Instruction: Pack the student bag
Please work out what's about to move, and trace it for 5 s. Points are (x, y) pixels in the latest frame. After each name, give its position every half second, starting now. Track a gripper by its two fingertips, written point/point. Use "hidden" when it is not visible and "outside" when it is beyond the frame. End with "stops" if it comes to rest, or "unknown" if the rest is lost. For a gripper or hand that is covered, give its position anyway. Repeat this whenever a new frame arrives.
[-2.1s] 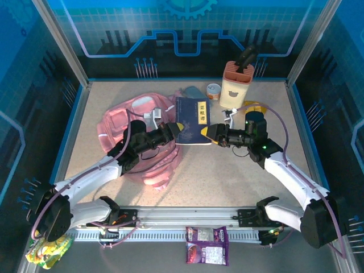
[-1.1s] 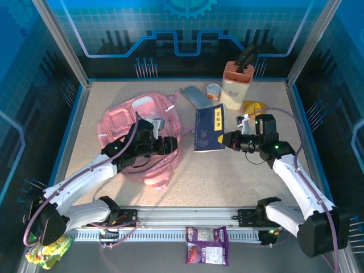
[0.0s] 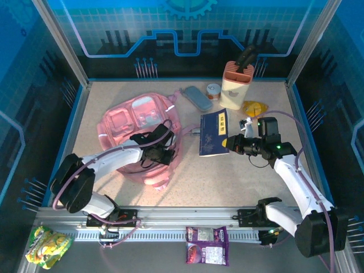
dark blue book with yellow label: (214, 133) (202, 143) (171, 149) (148, 141) (146, 139) (143, 135) hidden hidden hidden hidden hidden
robot's left gripper: (168, 158)/(168, 158) (161, 128)/(161, 129) (160, 121)/(160, 121) (161, 120)/(161, 120) (162, 122)/(163, 122) (164, 121)/(164, 121) (165, 127)/(165, 127) (150, 141)/(160, 141) (115, 152)/(128, 143) (106, 151)/(114, 140) (108, 157)/(113, 148)
robot's right gripper: (224, 143)/(224, 144) (215, 151)/(216, 151) (183, 162)/(184, 162) (158, 143)/(161, 144) (166, 148)/(173, 148) (160, 149)/(162, 149) (175, 149)/(182, 147) (189, 151)/(200, 149) (185, 160)/(197, 159) (183, 164)/(196, 164) (180, 161)/(193, 162)

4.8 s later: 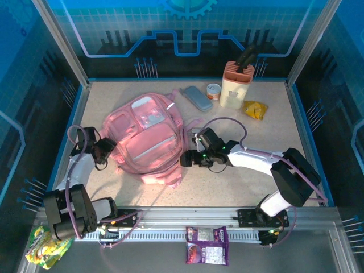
pink backpack: (146, 138) (146, 138) (140, 135) (136, 131) (141, 131) (143, 131) (144, 131) (144, 131) (144, 131) (141, 132) (139, 132)
robot's left gripper: (106, 154)/(112, 145) (112, 157)/(115, 151) (113, 154)/(113, 154) (122, 161)/(122, 160) (134, 163)/(135, 162) (137, 164)/(138, 164) (139, 165)/(139, 164) (139, 164)/(140, 164) (138, 164)/(139, 163) (130, 163)/(130, 163) (125, 162)/(125, 161)
robot's right gripper: (182, 163)/(195, 163) (177, 158)/(190, 159) (169, 149)/(179, 149) (169, 126)/(182, 125) (177, 143)/(190, 138) (158, 171)/(165, 166) (151, 172)/(160, 167) (155, 167)/(160, 164) (157, 165)/(158, 165) (173, 163)/(173, 163) (184, 155)/(185, 155)

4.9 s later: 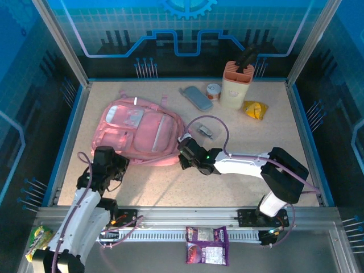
robot's left gripper: (126, 162)/(126, 161) (117, 156)/(118, 156) (115, 150)/(121, 140) (129, 162)/(136, 151) (143, 175)/(149, 164) (151, 170)/(153, 167) (145, 168)/(146, 168) (135, 166)/(135, 166) (124, 159)/(124, 159) (126, 165)/(132, 155) (141, 171)/(145, 163)
robot's right gripper: (185, 154)/(185, 154) (170, 172)/(170, 171) (161, 173)/(161, 172) (161, 173)/(161, 173) (161, 173)/(161, 173) (162, 174)/(162, 173) (169, 170)/(169, 169) (179, 161)/(179, 161) (164, 166)/(165, 165) stops

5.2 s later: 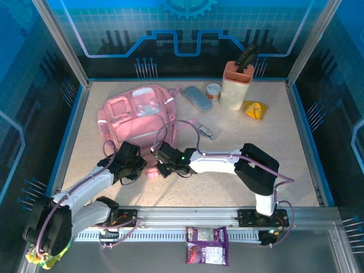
robot's left gripper: (142, 168)/(144, 165) (142, 165)/(143, 164) (142, 163)/(143, 163) (142, 163)/(142, 162) (142, 161)/(142, 161) (142, 158)/(142, 158) (129, 158)/(134, 150) (137, 158)/(142, 150) (137, 159)/(141, 149) (141, 162)/(145, 150) (141, 163)/(142, 155)
robot's right gripper: (160, 168)/(163, 166) (159, 165)/(160, 165) (156, 163)/(164, 157) (147, 157)/(160, 147) (161, 151)/(164, 149) (160, 152)/(167, 146) (157, 154)/(167, 147) (159, 144)/(171, 144) (164, 141)/(166, 141) (160, 131)/(161, 131) (161, 135)/(161, 135)

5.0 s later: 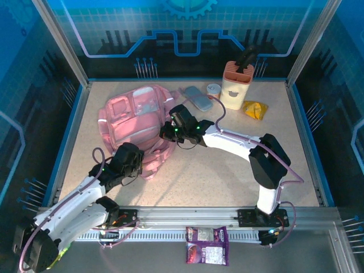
pink backpack: (139, 127) (139, 127) (138, 128) (138, 128) (138, 128) (138, 128) (137, 128) (137, 128) (137, 128) (135, 129) (133, 131)
robot's left gripper: (141, 163)/(143, 155) (144, 157)/(144, 156) (137, 156)/(137, 156) (137, 155)/(137, 155) (137, 155)/(137, 155) (136, 156)/(136, 156) (136, 156)/(136, 156) (136, 155)/(136, 155) (135, 155)/(135, 155) (133, 154)/(133, 154) (117, 154)/(117, 154)
robot's right gripper: (161, 135)/(161, 135) (161, 135)/(162, 135) (155, 146)/(160, 145) (150, 159)/(158, 153) (144, 157)/(152, 147) (145, 159)/(149, 152) (148, 155)/(149, 153) (154, 156)/(154, 155) (155, 155)/(156, 154) (154, 154)/(155, 154) (174, 145)/(175, 144)

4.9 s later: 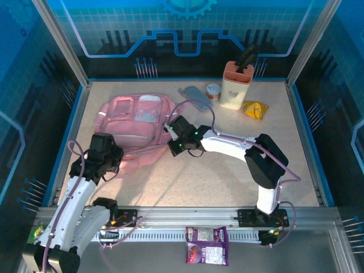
pink backpack: (133, 131) (130, 131) (129, 130) (130, 131) (131, 131) (132, 130) (138, 127) stops
robot's left gripper: (119, 154)/(119, 153) (104, 154)/(104, 154) (101, 155)/(102, 152) (112, 152)/(116, 144) (142, 155)/(147, 149) (147, 168)/(150, 165) (126, 167)/(131, 162) (141, 155)/(149, 150) (159, 145)/(167, 142) (157, 141)/(162, 139) (156, 139)/(160, 138)
robot's right gripper: (173, 147)/(173, 147) (173, 143)/(174, 143) (173, 139)/(178, 137) (164, 127)/(175, 125) (156, 123)/(165, 124) (158, 123)/(158, 123) (164, 128)/(165, 128) stops

